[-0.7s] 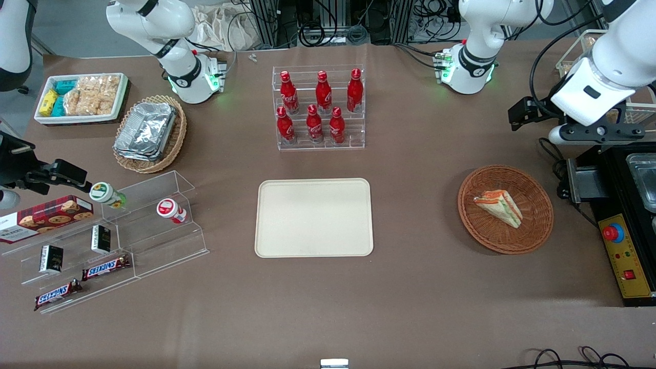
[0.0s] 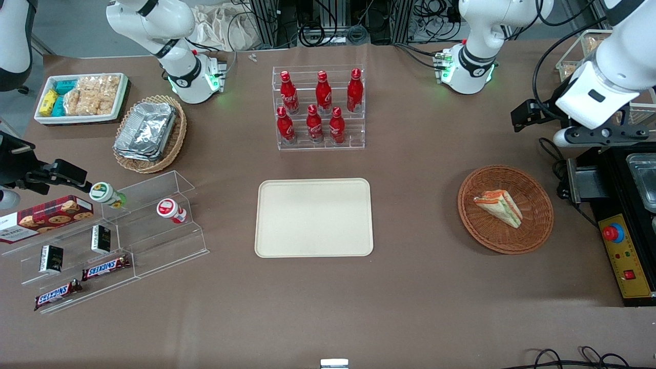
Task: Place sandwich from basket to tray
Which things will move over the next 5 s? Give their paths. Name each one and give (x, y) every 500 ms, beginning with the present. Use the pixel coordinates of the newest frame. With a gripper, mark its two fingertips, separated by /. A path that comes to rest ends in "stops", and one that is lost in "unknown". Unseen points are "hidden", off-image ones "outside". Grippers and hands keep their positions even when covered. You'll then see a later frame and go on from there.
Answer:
wrapped triangular sandwich: (500, 207) (500, 207) (500, 207) (500, 207) (500, 207) (500, 207) (499, 196) (486, 174) (433, 184) (379, 193) (362, 210)
gripper: (515, 130)/(558, 128) (524, 154)/(561, 145) (502, 184)/(529, 168) (493, 209)/(513, 186) (493, 213)/(510, 190) (494, 209)/(506, 193) (502, 199)/(508, 191) (476, 165)/(482, 161) (404, 164)/(410, 162) (367, 173)/(373, 173) (358, 197)/(363, 197)

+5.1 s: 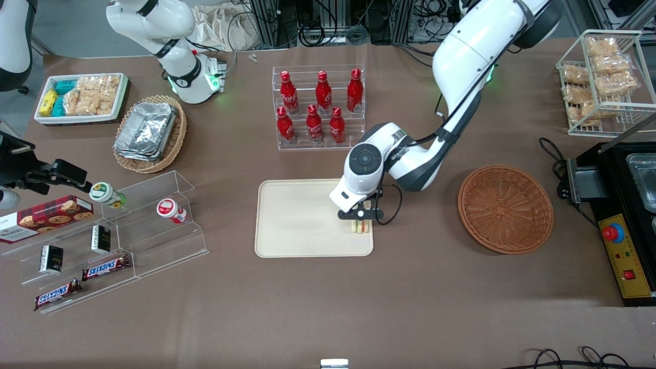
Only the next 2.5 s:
gripper: (356, 201)/(361, 201) (346, 204)/(364, 204) (355, 196)/(386, 194) (401, 183)/(438, 179) (476, 155)/(518, 153) (521, 136)/(564, 137)

